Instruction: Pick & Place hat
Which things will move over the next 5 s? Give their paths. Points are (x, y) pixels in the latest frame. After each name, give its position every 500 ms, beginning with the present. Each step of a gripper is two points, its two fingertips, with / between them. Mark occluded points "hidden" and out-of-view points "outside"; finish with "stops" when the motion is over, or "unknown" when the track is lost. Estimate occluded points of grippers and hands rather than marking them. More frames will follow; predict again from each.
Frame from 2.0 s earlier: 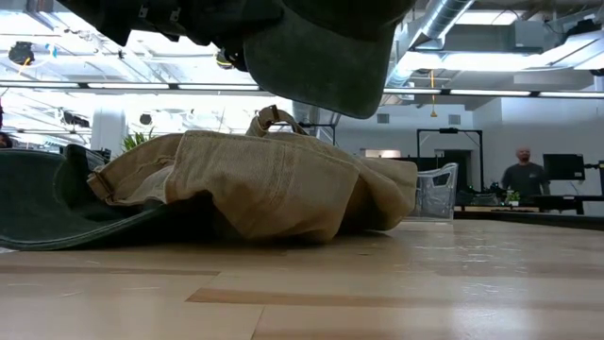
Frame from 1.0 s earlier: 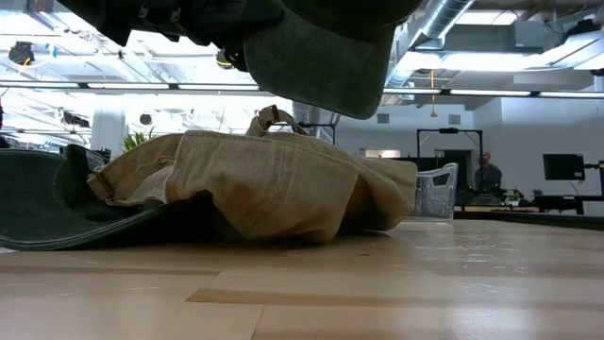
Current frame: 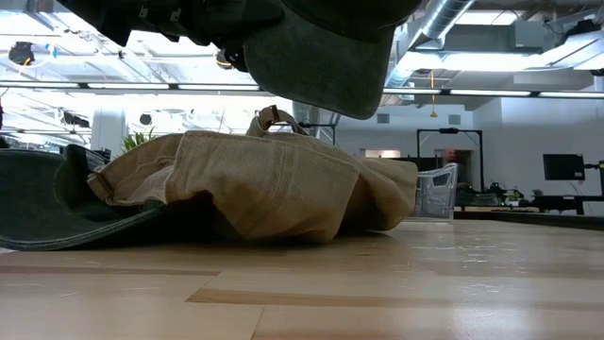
dark green baseball cap: (332, 26) (333, 26) (333, 26) (333, 24) (338, 28) (359, 36) (369, 49) (376, 63) (389, 72) (403, 77) (416, 95)
robot's left gripper: (283, 17)/(281, 16) (282, 17)/(281, 16) (283, 17)/(281, 16) (283, 16)/(282, 15) (287, 7)/(284, 2) (295, 20)/(290, 8) (299, 34)/(296, 16) (299, 38)/(298, 19) (297, 44)/(299, 27) stops
robot's right gripper: outside outside outside outside outside outside outside (407, 5)/(407, 5) (415, 9)/(415, 9) (405, 37)/(405, 37) (411, 58)/(411, 58)

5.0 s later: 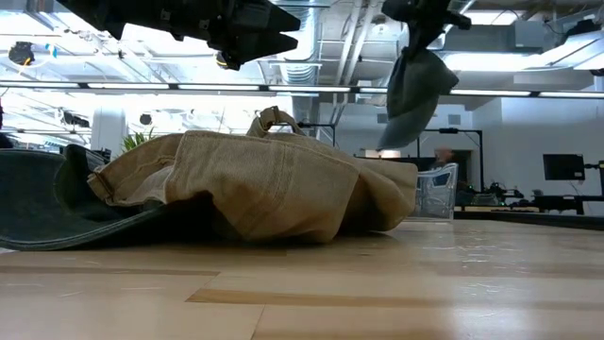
dark green baseball cap: (416, 95) (426, 121) (430, 135) (424, 147) (414, 162) stops
robot's left gripper: (297, 44)/(299, 27) (297, 43)/(299, 27) (297, 43)/(299, 27) (297, 43)/(299, 27) (297, 43)/(299, 27) (297, 44)/(299, 27) (297, 45)/(299, 26) (297, 45)/(299, 26) (297, 45)/(299, 26) (266, 86)/(263, 55) (135, 107)/(133, 58)
robot's right gripper: (411, 58)/(411, 58) (413, 83)/(413, 83) (421, 96)/(421, 96) (420, 96)/(423, 96) (418, 94)/(425, 92) (440, 19)/(447, 17) (450, 0)/(447, 8) (453, 83)/(445, 86) (438, 126)/(433, 125) stops

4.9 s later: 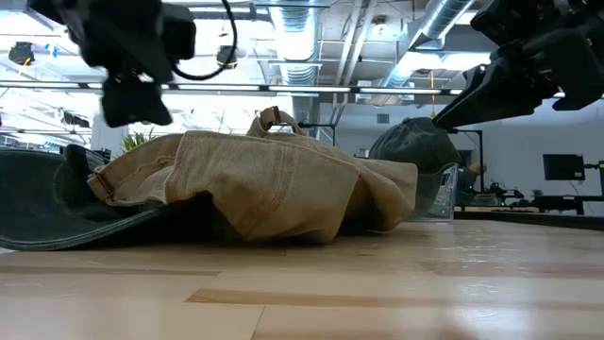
dark green baseball cap: (104, 199) (104, 199) (104, 199) (104, 199) (104, 199) (106, 198) (108, 196) (113, 194) (115, 186) (142, 142) (198, 74)
tan baseball cap: (259, 181) (259, 181) (259, 181) (259, 181) (259, 181) (260, 182) (262, 182) (269, 183) (320, 175) (364, 166) (347, 176)
robot's left gripper: (164, 122)/(163, 83) (84, 69)/(80, 4) outside/(4, 83) (9, 144)/(36, 115) (6, 158)/(32, 137) (32, 199)/(57, 179) (78, 186)/(101, 162) (93, 182)/(113, 159) (102, 172)/(103, 171) (140, 122)/(141, 121) (198, 20)/(198, 19)

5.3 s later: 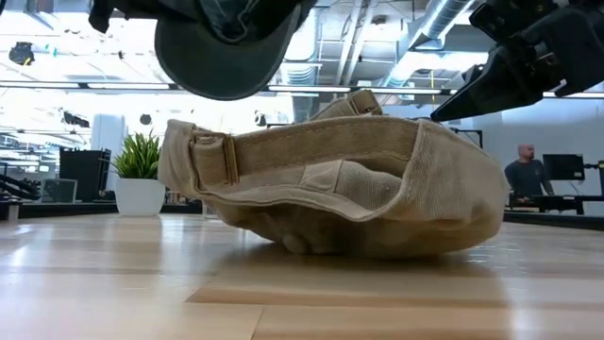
dark green baseball cap: (231, 33) (241, 68) (252, 84) (254, 80) (258, 76) (260, 76) (261, 75) (262, 74) (263, 73) (267, 73) (274, 74)
robot's left gripper: (196, 18)/(197, 17) (210, 58)/(211, 58) (217, 71)/(218, 71) (220, 67)/(221, 67) (223, 60)/(225, 59) (226, 58)/(228, 57) (226, 57)/(228, 56) (226, 57)/(228, 56) (227, 56)/(229, 56) (230, 56)/(231, 55) (243, 62)/(245, 61)
robot's right gripper: (437, 118)/(432, 119) (427, 90)/(422, 94) (414, 52)/(411, 60) (381, 70)/(381, 78) (344, 96)/(348, 102) (326, 98)/(330, 102) (314, 100)/(317, 104) (305, 96)/(314, 104) (307, 99)/(316, 108) (300, 86)/(307, 93) (305, 99)/(306, 99)

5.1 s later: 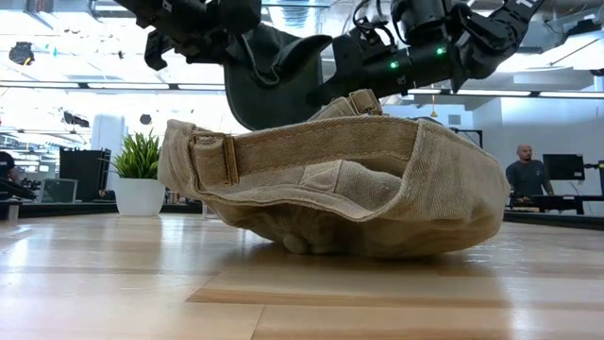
dark green baseball cap: (276, 75) (282, 49) (288, 32) (297, 25) (295, 30) (296, 15) (297, 2) (293, 8) (293, 12) (293, 23) (297, 27)
robot's left gripper: (245, 61)/(246, 60) (246, 51)/(247, 51) (255, 46)/(256, 45) (260, 44)/(261, 44) (263, 49)/(265, 49) (258, 53)/(269, 48) (255, 54)/(273, 45) (259, 53)/(273, 45) (265, 51)/(265, 50) (262, 60)/(263, 60) (258, 68)/(258, 68)
robot's right gripper: (306, 96)/(306, 96) (322, 62)/(322, 62) (335, 35)/(335, 35) (343, 24)/(343, 24) (338, 27)/(338, 27) (336, 14)/(336, 14) outside (328, 9)/(328, 9) (328, 13)/(330, 17) (343, 36)/(349, 42) outside

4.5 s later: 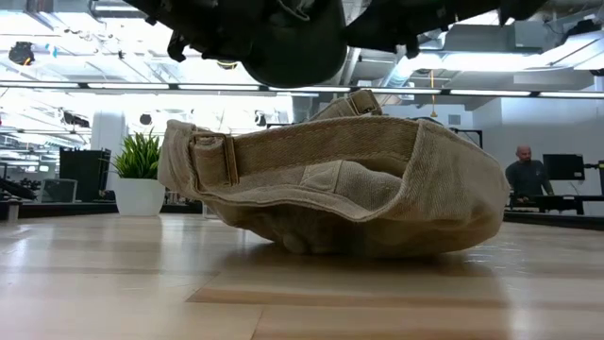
dark green baseball cap: (293, 23) (297, 26) (301, 30) (304, 33) (314, 36) (334, 40) (353, 44) (372, 23) (382, 0) hidden hidden
robot's left gripper: (262, 59)/(263, 59) (257, 68)/(258, 68) (266, 72)/(267, 72) (271, 75)/(272, 75) (271, 76)/(271, 76) (271, 75)/(276, 74) (268, 77)/(276, 76) (266, 80)/(274, 78) (308, 55)/(312, 43) outside (356, 9)/(359, 7)
robot's right gripper: (341, 39)/(348, 45) outside outside outside outside outside outside outside outside outside outside

